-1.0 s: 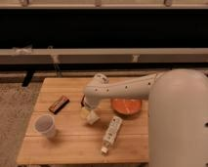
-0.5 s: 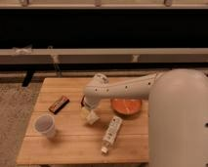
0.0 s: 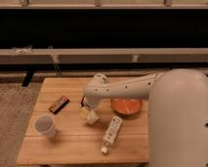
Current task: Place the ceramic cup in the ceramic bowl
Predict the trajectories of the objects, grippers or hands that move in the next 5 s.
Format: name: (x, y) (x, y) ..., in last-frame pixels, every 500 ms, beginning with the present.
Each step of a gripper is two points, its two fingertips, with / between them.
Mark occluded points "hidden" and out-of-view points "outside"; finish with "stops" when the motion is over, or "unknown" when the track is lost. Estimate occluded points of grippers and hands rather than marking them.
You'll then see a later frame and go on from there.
robot's right gripper: (82, 118)/(94, 102) (82, 118)/(94, 102) (82, 118)/(94, 102) (82, 118)/(94, 102) (82, 119)/(92, 102) (73, 132)/(80, 110) (60, 144)/(62, 117) (48, 152)/(46, 122) (43, 153)/(40, 126) (42, 152)/(40, 129) (48, 140)/(47, 131)

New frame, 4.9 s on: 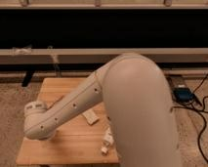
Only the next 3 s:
translucent white cup: (46, 127) hidden hidden (108, 86) (111, 89) (117, 92) (122, 95)
robot's right gripper: (47, 143)/(46, 130) (56, 130)/(56, 129) (72, 113)/(73, 111) (94, 97)/(94, 96) (112, 92)/(114, 90) (115, 102)/(123, 91) (114, 107)/(126, 91)

